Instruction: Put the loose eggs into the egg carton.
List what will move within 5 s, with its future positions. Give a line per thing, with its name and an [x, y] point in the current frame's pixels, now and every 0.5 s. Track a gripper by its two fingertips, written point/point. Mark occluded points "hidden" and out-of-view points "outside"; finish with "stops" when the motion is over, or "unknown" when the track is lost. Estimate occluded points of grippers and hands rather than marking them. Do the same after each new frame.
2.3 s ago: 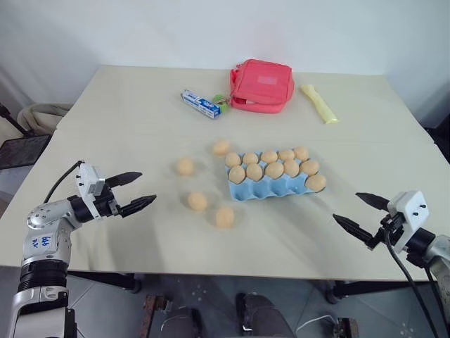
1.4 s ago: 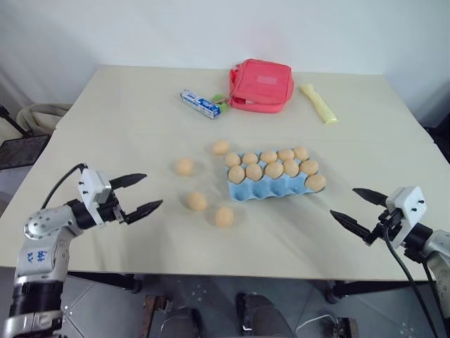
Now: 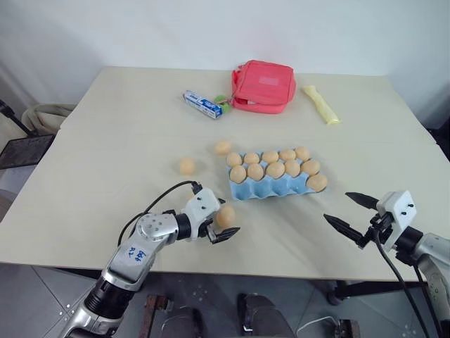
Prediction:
brown egg: [226, 217] [235, 205] [247, 189] [289, 178] [295, 172] [293, 173] [292, 181] [289, 184] [287, 186] stops
left gripper: [226, 201]/[240, 227] [235, 192]/[250, 214] [247, 180]/[262, 198] [291, 171]/[303, 187] [296, 164]/[308, 179] [295, 162]/[309, 180] [296, 163]/[311, 187] [294, 161]/[310, 189] [291, 160]/[307, 189] [292, 165]/[309, 195] [290, 170]/[304, 199]
right gripper: [345, 193]/[323, 214] [346, 192]/[324, 213] [347, 191]/[325, 211] [363, 196]/[338, 217] [372, 203]/[343, 223] [375, 206]/[345, 224] [375, 206]/[345, 224] [374, 204]/[344, 222] [369, 199]/[340, 218] [361, 194]/[333, 213] [363, 199]/[335, 216]

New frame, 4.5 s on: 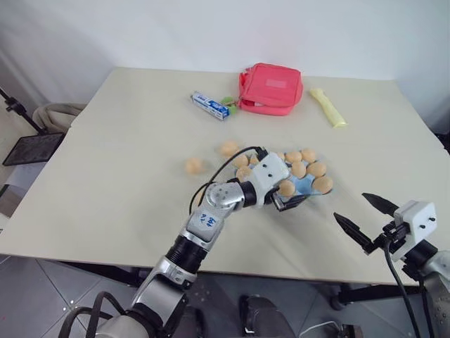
left gripper: [292, 165]/[309, 195] [290, 170]/[304, 199] [291, 171]/[304, 195] [292, 172]/[305, 190] [292, 173]/[304, 187] [297, 171]/[308, 183] [302, 171]/[314, 181] [301, 176]/[312, 187] [297, 179]/[308, 192] [296, 177]/[306, 187] [298, 168]/[310, 178]
right gripper: [361, 194]/[333, 213] [363, 199]/[335, 216] [366, 200]/[337, 217] [369, 201]/[340, 218] [371, 202]/[342, 219] stops

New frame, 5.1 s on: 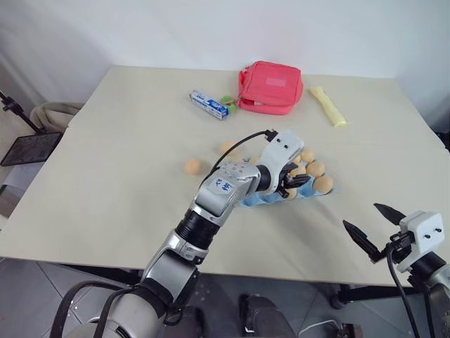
brown egg: [288, 191] [288, 191] [288, 191] [288, 191] [289, 187] [295, 171] [298, 171] [313, 170] [327, 170] [309, 172] [305, 172]
left gripper: [298, 165]/[311, 177] [293, 171]/[306, 188] [288, 176]/[301, 200] [286, 182]/[299, 195] [288, 180]/[298, 188] [293, 164]/[302, 172] [296, 165]/[306, 173] [312, 162]/[322, 170] [329, 159]/[337, 168] [311, 162]/[318, 170] [306, 162]/[313, 170]
right gripper: [373, 204]/[342, 220] [372, 206]/[342, 221] [371, 207]/[341, 223] [371, 207]/[341, 223] [371, 206]/[341, 222] [371, 206]/[341, 222] [372, 206]/[341, 221] [373, 207]/[342, 222] [374, 208]/[342, 223] [374, 211]/[342, 225] [375, 214]/[343, 228]

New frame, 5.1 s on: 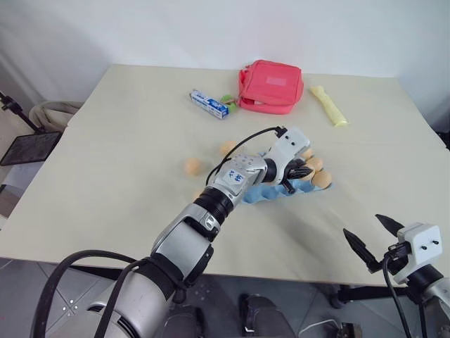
brown egg: [305, 172] [304, 176] [303, 181] stops
brown egg: [202, 199] hidden hidden hidden [203, 199] [202, 199] [203, 199] [202, 199] [206, 197] [248, 173] [283, 172]
left gripper: [306, 162]/[314, 170] [301, 155]/[311, 170] [295, 148]/[308, 170] [256, 148]/[273, 172] [204, 172]/[224, 196] [173, 192]/[196, 210] [180, 184]/[204, 202] [196, 184]/[217, 199] [205, 187]/[220, 199] [248, 163]/[264, 175] [284, 162]/[300, 175]
right gripper: [375, 215]/[343, 228] [375, 210]/[343, 225] [375, 206]/[344, 222] [370, 196]/[341, 214] [361, 186]/[335, 206] [358, 186]/[334, 207] [358, 186]/[334, 208] [360, 192]/[335, 213] [361, 192]/[336, 213] [363, 192]/[337, 213] [366, 196]/[339, 215]

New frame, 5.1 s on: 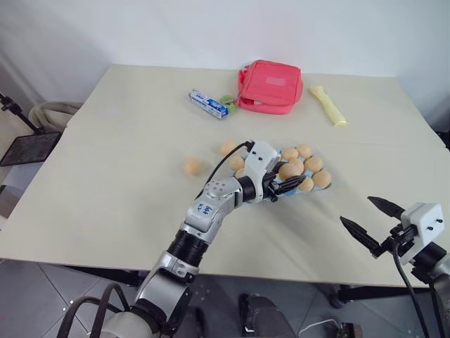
brown egg: [289, 173] [290, 176] [288, 184] stops
brown egg: [192, 167] [193, 167] [193, 167] hidden [191, 167] [193, 167] [192, 167] [192, 167] [206, 161] [237, 161] [263, 176]
left gripper: [290, 163]/[307, 176] [290, 160]/[308, 176] [288, 160]/[309, 179] [238, 150]/[261, 168] [183, 171]/[205, 188] [147, 181]/[172, 191] [165, 167]/[189, 177] [186, 155]/[207, 165] [203, 154]/[219, 164] [235, 153]/[252, 166] [260, 163]/[275, 181]
right gripper: [367, 197]/[340, 216] [370, 198]/[341, 217] [371, 199]/[342, 217] [369, 195]/[341, 214] [364, 189]/[338, 210] [363, 186]/[339, 208] [360, 187]/[336, 208] [359, 191]/[335, 211] [360, 191]/[335, 211] [361, 192]/[335, 212] [362, 199]/[336, 218]

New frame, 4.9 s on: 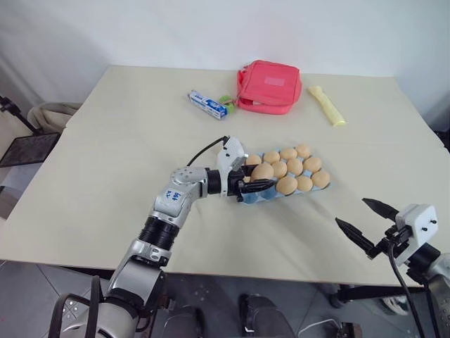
brown egg: [262, 174] [265, 183] [267, 191] stops
left gripper: [262, 165]/[277, 182] [253, 154]/[268, 175] [233, 139]/[248, 164] [166, 153]/[188, 170] [171, 126]/[195, 143] [211, 125]/[230, 140] [214, 132]/[233, 146] [217, 139]/[235, 149] [217, 140]/[230, 148] [217, 142]/[225, 146] [210, 139]/[216, 142]
right gripper: [361, 199]/[335, 218] [365, 198]/[338, 217] [368, 197]/[340, 216] [363, 192]/[337, 212] [359, 189]/[334, 208] [361, 196]/[333, 215] [364, 201]/[335, 218] [369, 205]/[340, 222] [371, 207]/[341, 224] [373, 209]/[342, 226] [376, 208]/[346, 225]

